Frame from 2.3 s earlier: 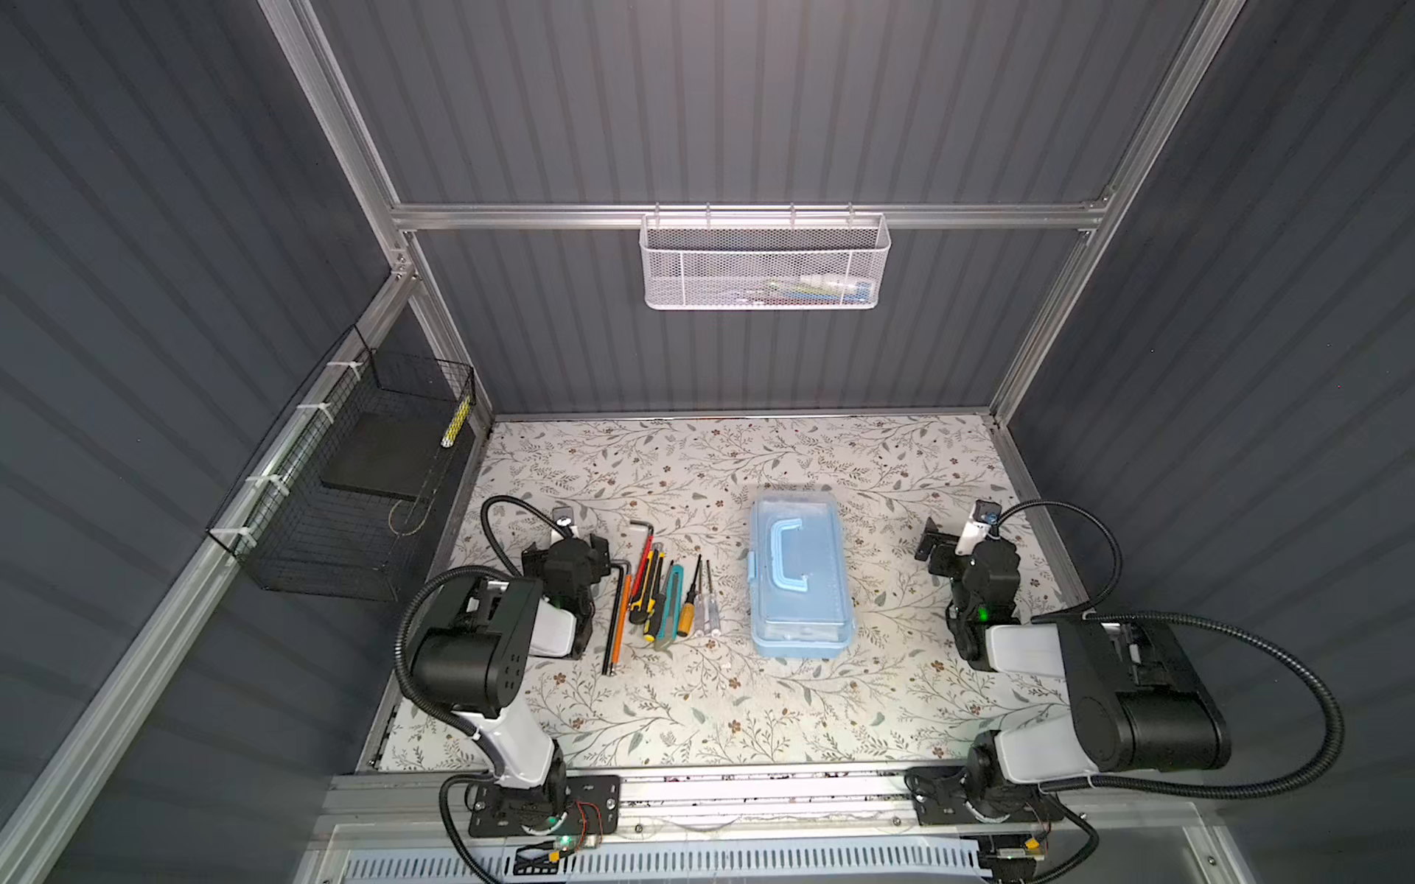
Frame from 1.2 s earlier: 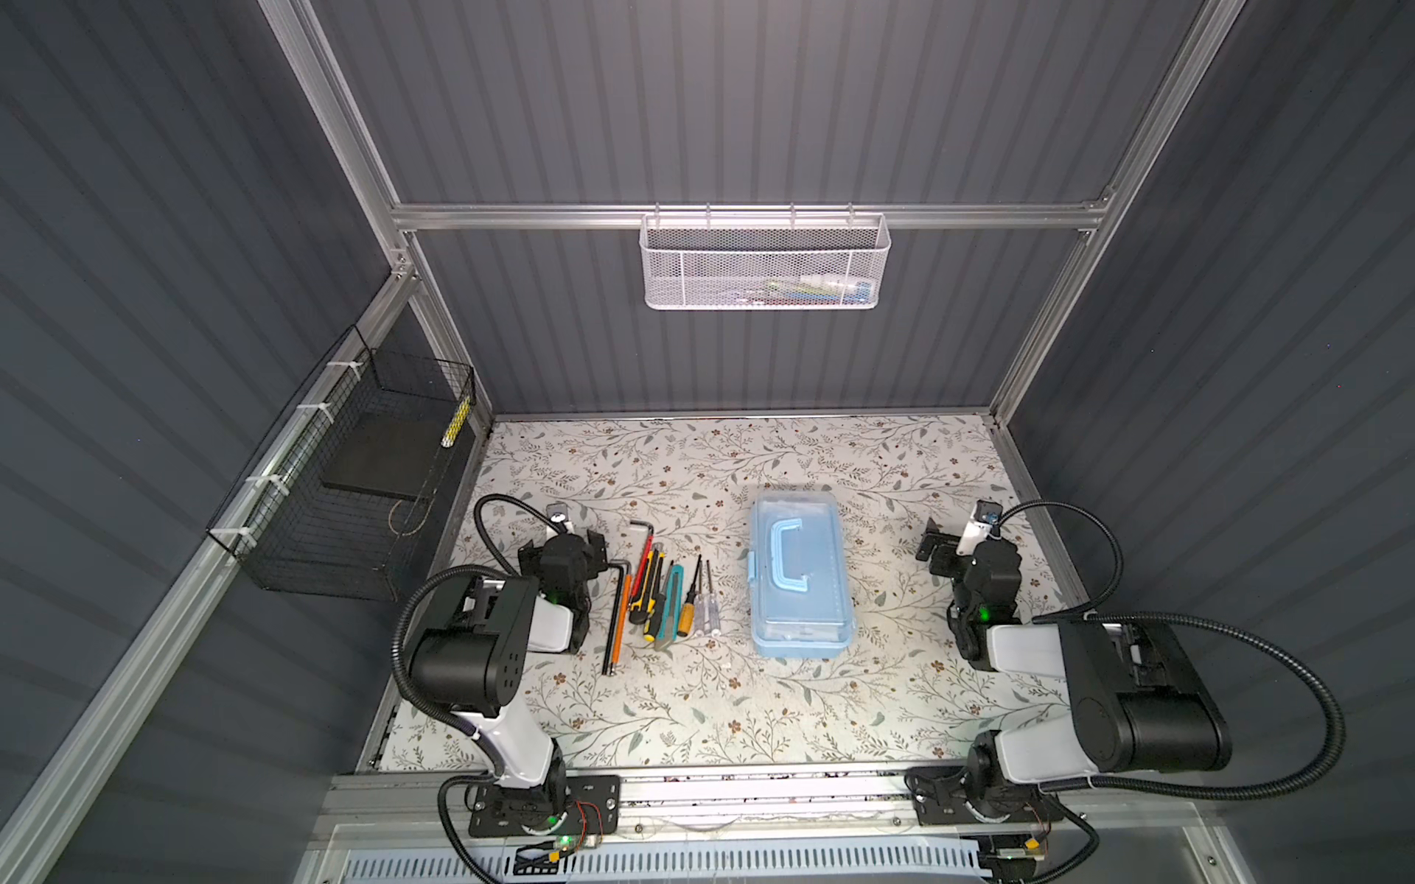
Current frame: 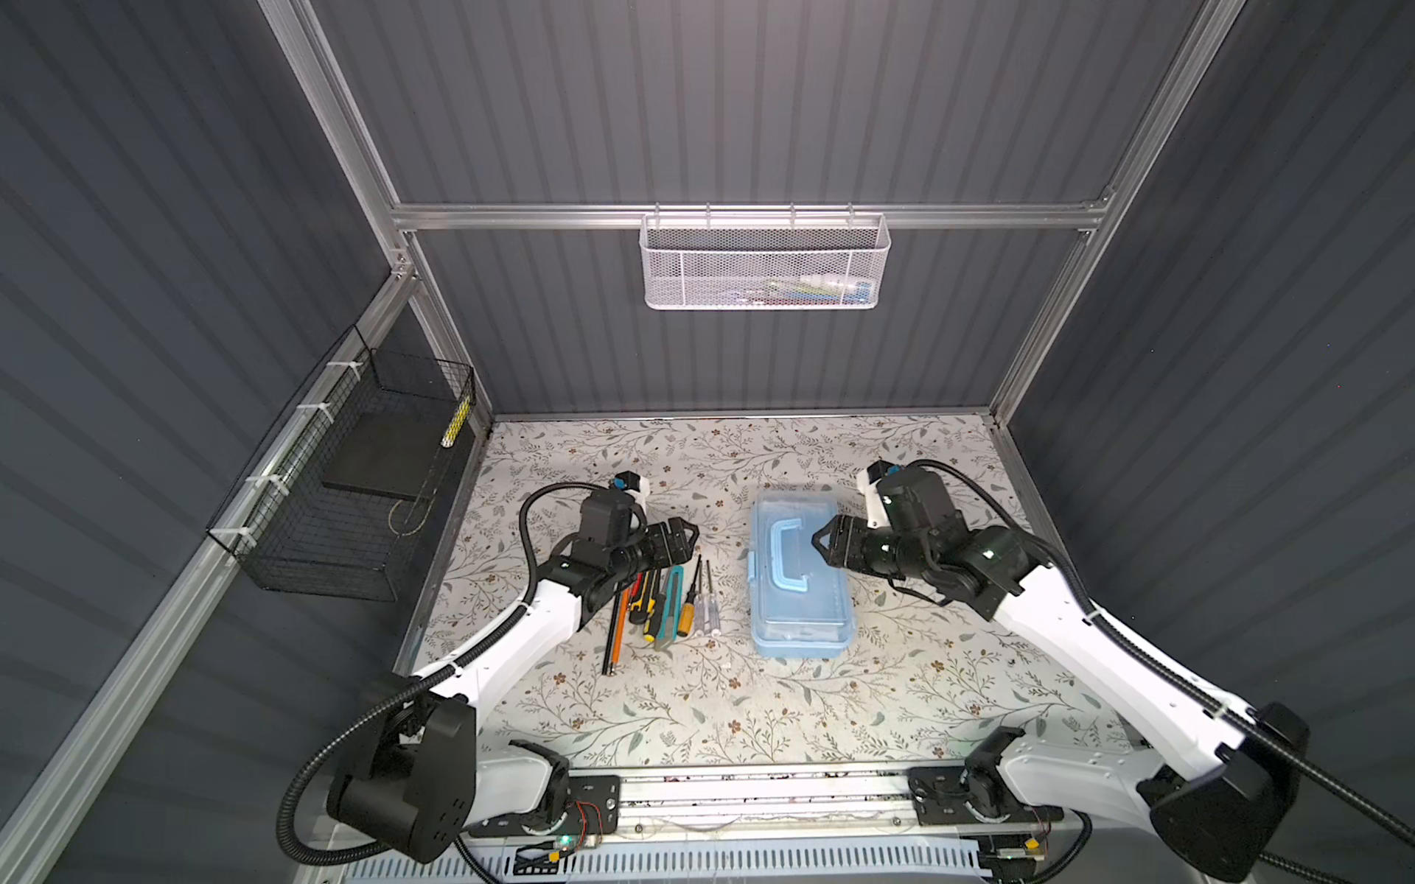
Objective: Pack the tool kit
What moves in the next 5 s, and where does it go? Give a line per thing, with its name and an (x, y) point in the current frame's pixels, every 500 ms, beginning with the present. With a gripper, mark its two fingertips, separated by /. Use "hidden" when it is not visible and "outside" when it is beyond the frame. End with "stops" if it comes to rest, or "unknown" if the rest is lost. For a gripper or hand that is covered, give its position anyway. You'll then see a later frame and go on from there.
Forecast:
robot's left gripper: (659, 540)/(698, 532) (693, 559)/(731, 555) (708, 565)/(746, 563) (712, 572)/(750, 570) (710, 565)/(749, 564) (711, 565)/(751, 565) (724, 555)/(761, 558) (739, 566)/(769, 564) (756, 557)/(780, 552) (762, 544)/(776, 533) (772, 534)/(776, 519)
robot's right gripper: (812, 541)/(842, 548) (769, 548)/(794, 556) (754, 545)/(778, 555) (748, 545)/(766, 556) (748, 548)/(757, 556) (759, 555)/(764, 560) (782, 541)/(782, 547) (795, 531)/(794, 537) (799, 530)/(797, 536) (804, 526)/(802, 532) (806, 519)/(804, 525)

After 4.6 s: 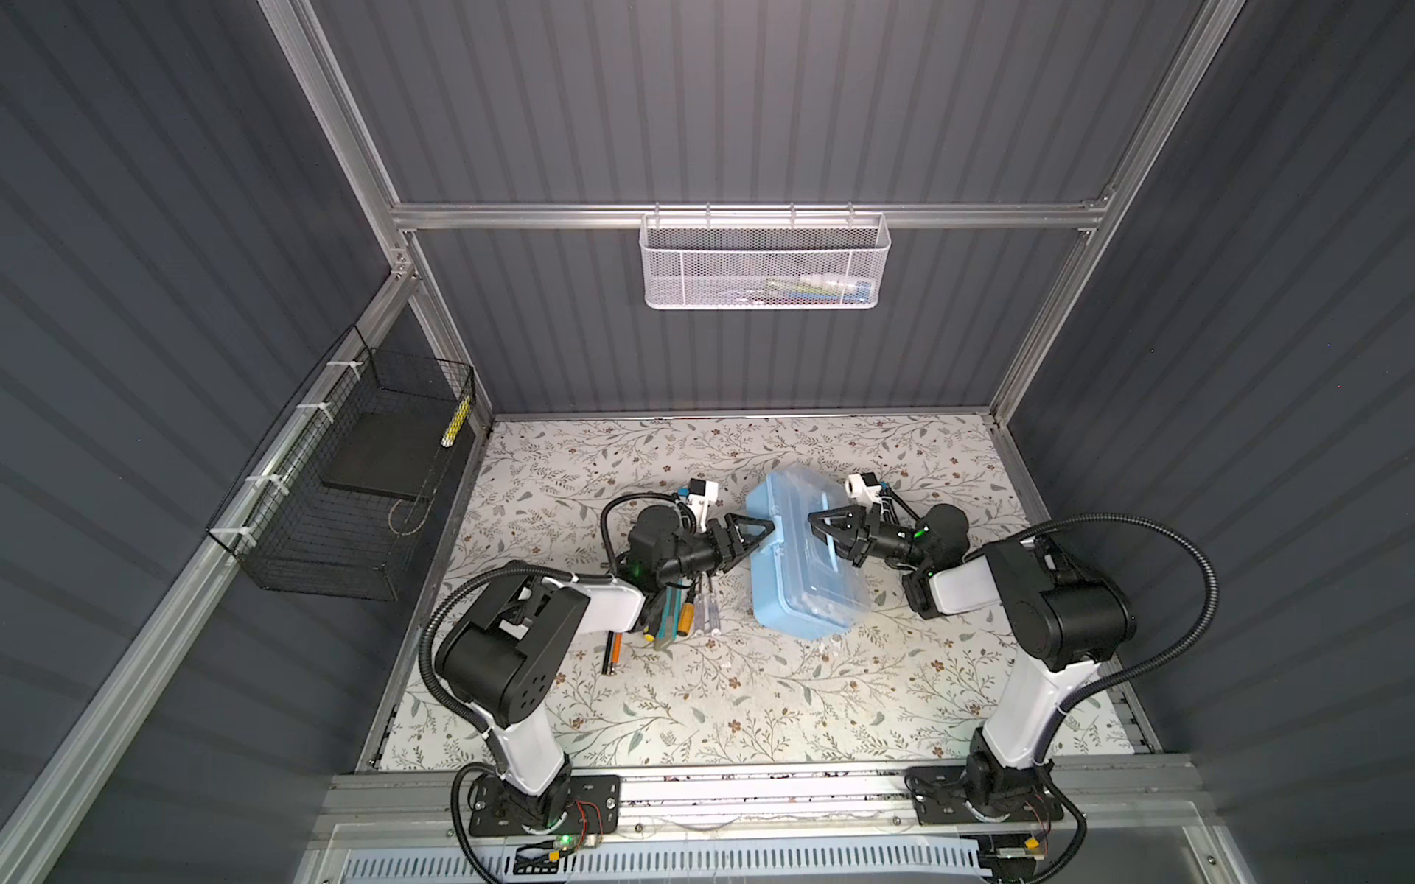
blue toolbox with clear lid: (805, 552) (807, 548) (810, 558) (815, 576) (806, 581) (805, 580) (803, 579) (803, 579) (804, 579) (808, 580) (819, 583)
robot's left gripper: (763, 541)/(775, 527) (771, 534)/(776, 519) (709, 523)/(738, 512) (707, 543)/(739, 533) (737, 537)/(770, 530) (754, 525)/(784, 516) (768, 521)/(796, 512) (772, 522)/(799, 512) (775, 522)/(802, 512) (790, 508)/(816, 499) (838, 488)/(867, 482)
robot's right gripper: (805, 524)/(803, 530) (806, 519)/(804, 525) (800, 527)/(801, 533) (787, 548)/(791, 553) (785, 550)/(787, 555) (786, 553)/(787, 558) (785, 551)/(786, 556) (787, 551)/(789, 557) (794, 540)/(802, 552) (828, 530)/(847, 542) (875, 554)/(902, 566)

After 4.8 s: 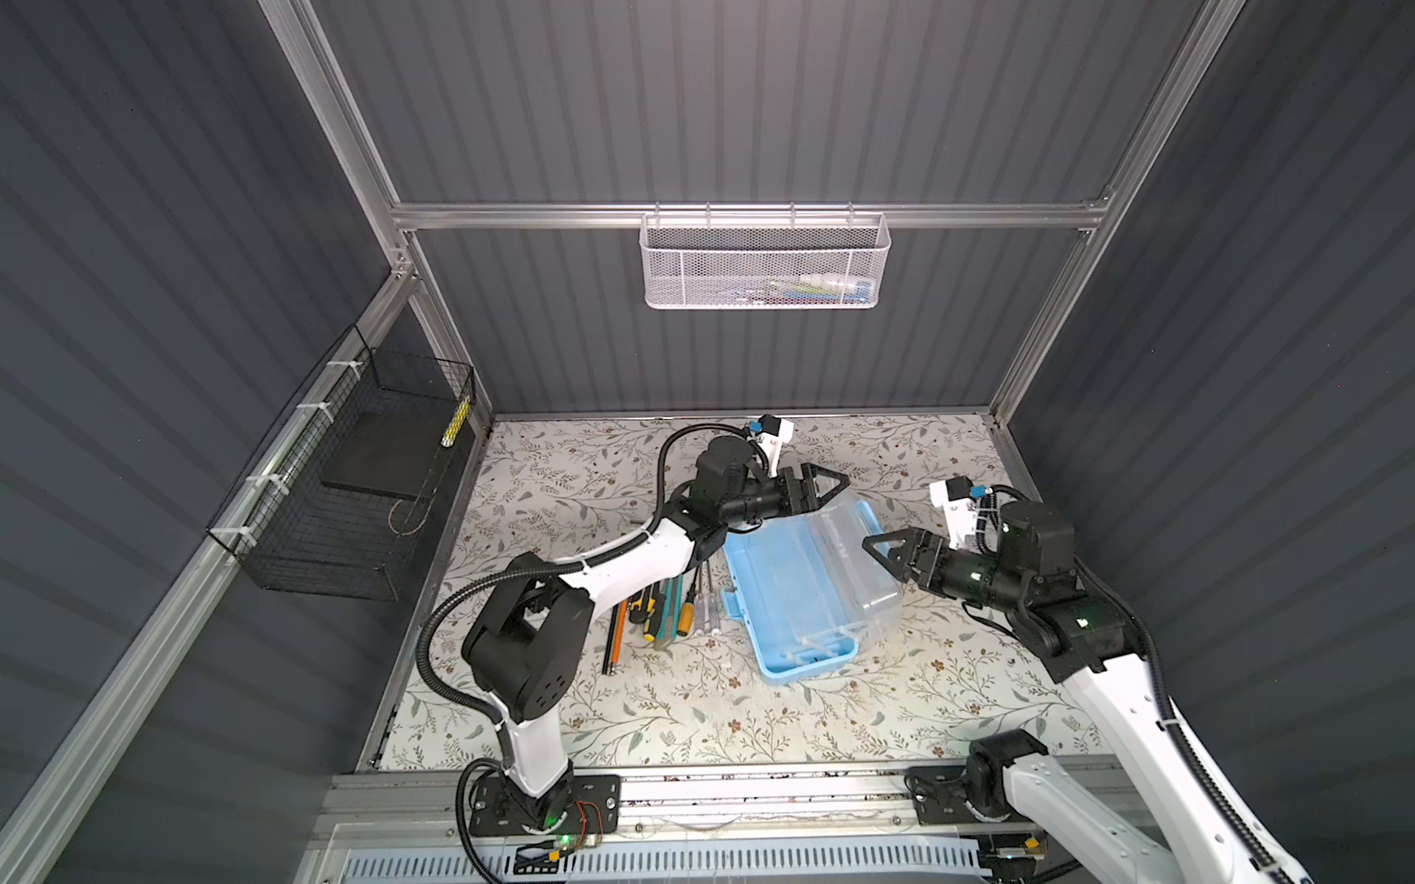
orange hex key: (621, 614) hidden hidden (621, 614) (621, 614) (621, 614) (621, 614) (621, 614) (624, 613) (628, 595) (688, 577)
robot's left gripper: (822, 489)/(849, 482) (856, 487)/(889, 480) (879, 455)/(917, 453) (778, 491)/(823, 495) (644, 568)/(682, 570) (619, 610)/(637, 609) (614, 617)/(629, 615) (615, 623)/(627, 621) (622, 617)/(629, 616) (623, 612)/(628, 611) (672, 553)/(678, 552)
robot's right gripper: (864, 544)/(888, 555) (889, 565)/(920, 579) (921, 565)/(966, 585) (894, 581)/(932, 594) (838, 607)/(879, 609) (824, 608)/(865, 611) (822, 609)/(864, 612) (825, 610)/(867, 614) (828, 606)/(868, 611) (827, 605)/(867, 610) (827, 592)/(868, 598)

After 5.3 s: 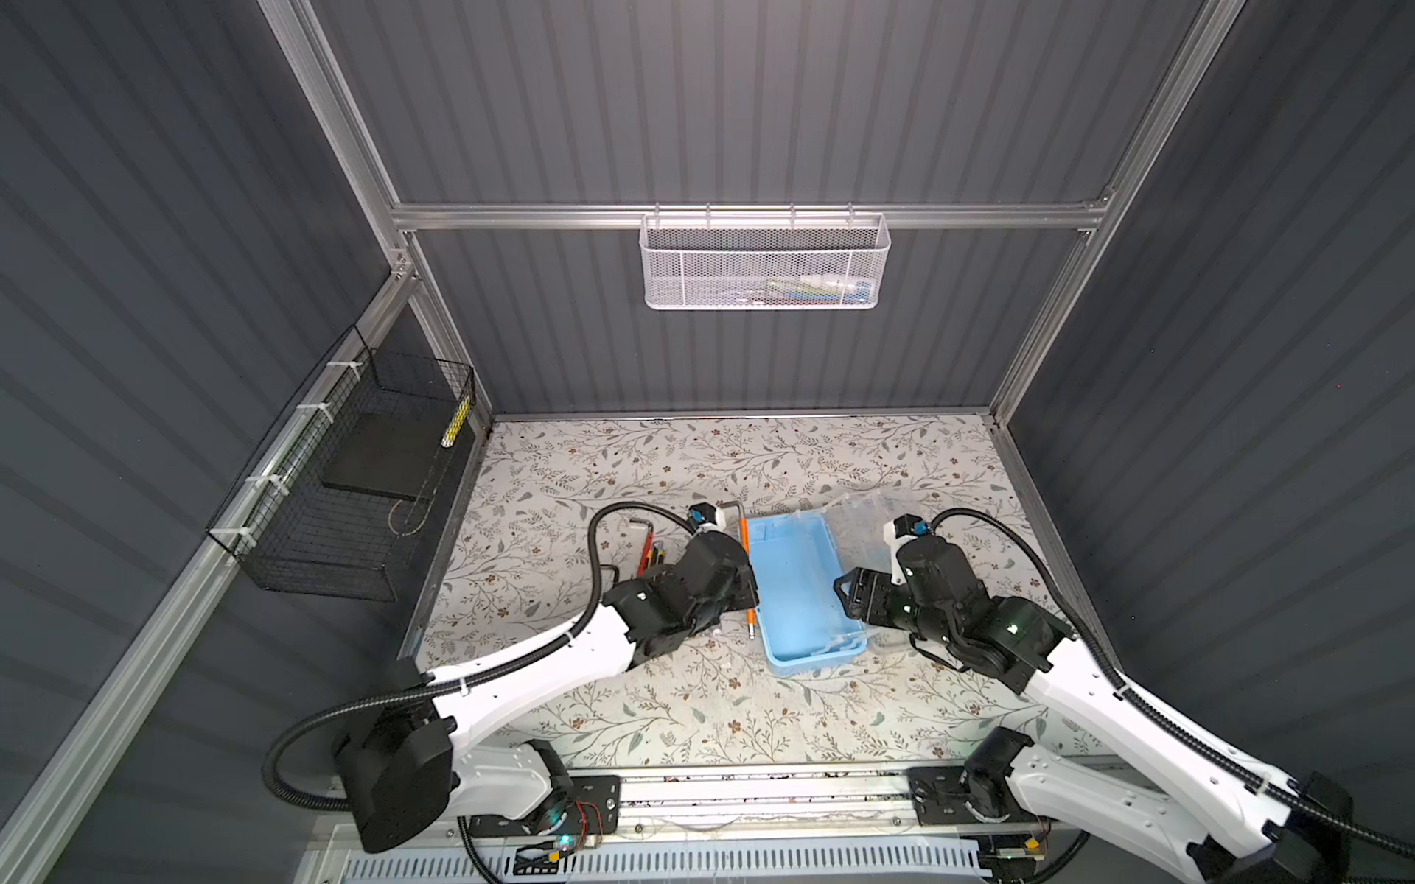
orange hex key: (745, 570) (785, 571) stops
robot's left gripper: (745, 570)/(750, 569) (789, 564)/(794, 563) (783, 575)/(788, 574) (770, 568)/(774, 567) (776, 552)/(795, 548) (721, 517)/(752, 515) (598, 586)/(626, 580) (600, 591)/(618, 586) (604, 601)/(620, 597) stops

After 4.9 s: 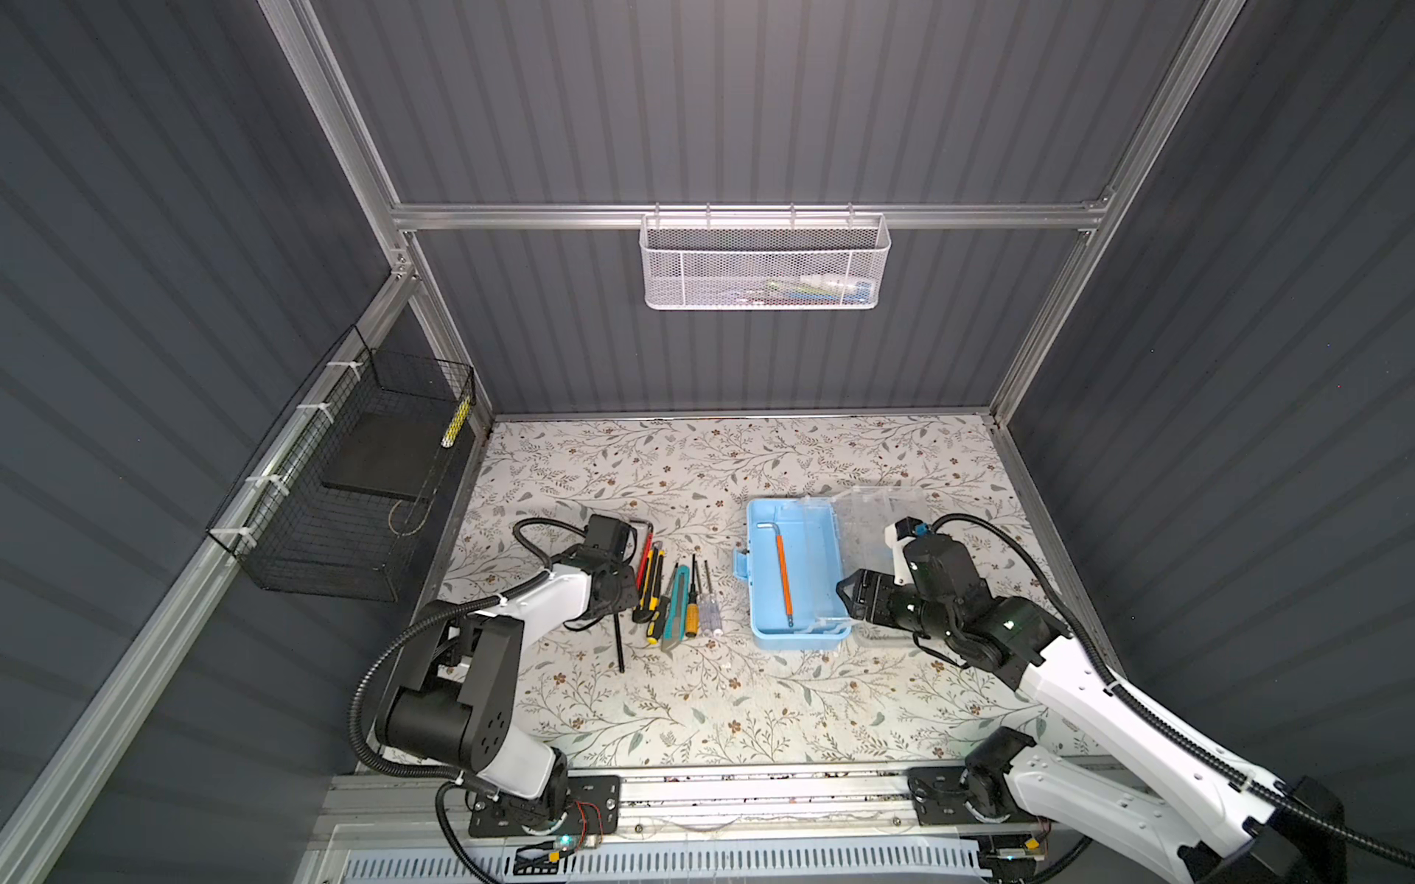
black hex key: (615, 614) (619, 597) (758, 559) (776, 568) stops
robot's left gripper: (612, 599)/(616, 598) (617, 572)/(620, 571) (758, 529)/(762, 529) (782, 538)/(786, 537) (777, 547)/(781, 546) (775, 547)/(783, 545) (767, 538)/(785, 537) (659, 534)/(695, 531) (639, 539)/(663, 537) (645, 528)/(663, 526) (640, 537)/(652, 536)
robot's right gripper: (837, 588)/(876, 596) (836, 587)/(874, 595) (840, 577)/(878, 586) (847, 577)/(885, 586) (848, 580)/(886, 590) (848, 581)/(886, 590) (847, 579)/(885, 587) (830, 588)/(868, 590) (800, 599)/(838, 600) stops

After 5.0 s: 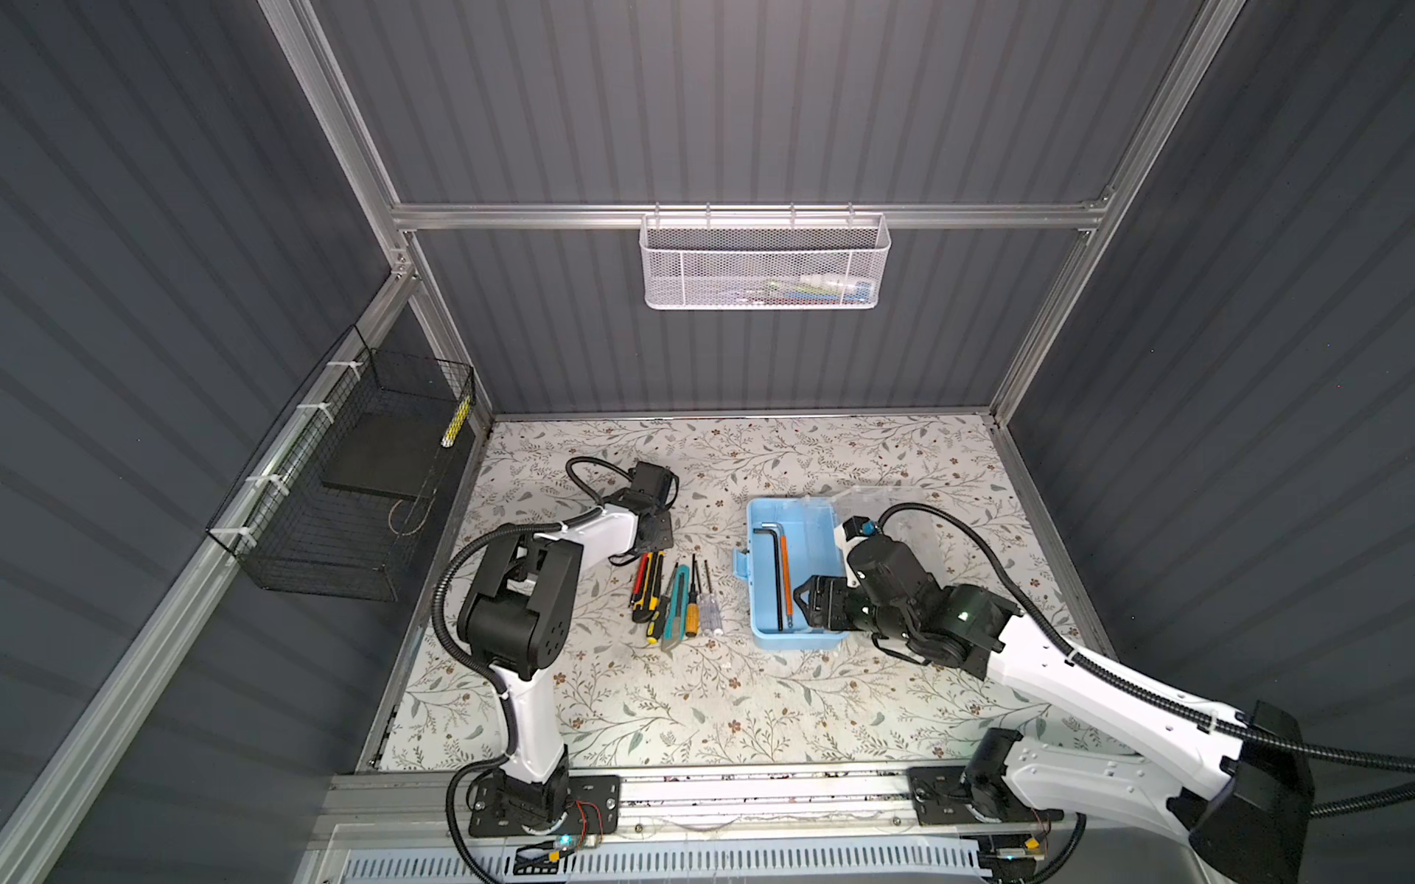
red hex key: (643, 559) (643, 559) (635, 548) (683, 544) (769, 568) (785, 575) (780, 577) (767, 579) stops
black screwdriver with yellow end: (661, 606) (684, 607) stops
teal utility knife: (674, 606) (699, 606) stops
robot's left gripper: (640, 537)/(652, 536) (640, 537)/(645, 536) (631, 529)/(635, 529) (658, 487)/(663, 486) (765, 528)/(770, 527) (778, 535)/(783, 535) (774, 544)/(779, 544) (771, 537)/(786, 537) (750, 529)/(780, 531) (699, 542)/(742, 548) (646, 558)/(684, 557)
robot's right gripper: (795, 595)/(834, 596) (793, 593)/(832, 595) (796, 589)/(835, 592) (805, 584)/(843, 588) (815, 583)/(853, 588) (822, 587)/(861, 593) (823, 587)/(861, 593) (824, 587)/(862, 593) (825, 583)/(865, 587) (819, 587)/(863, 587) (809, 615)/(856, 607)

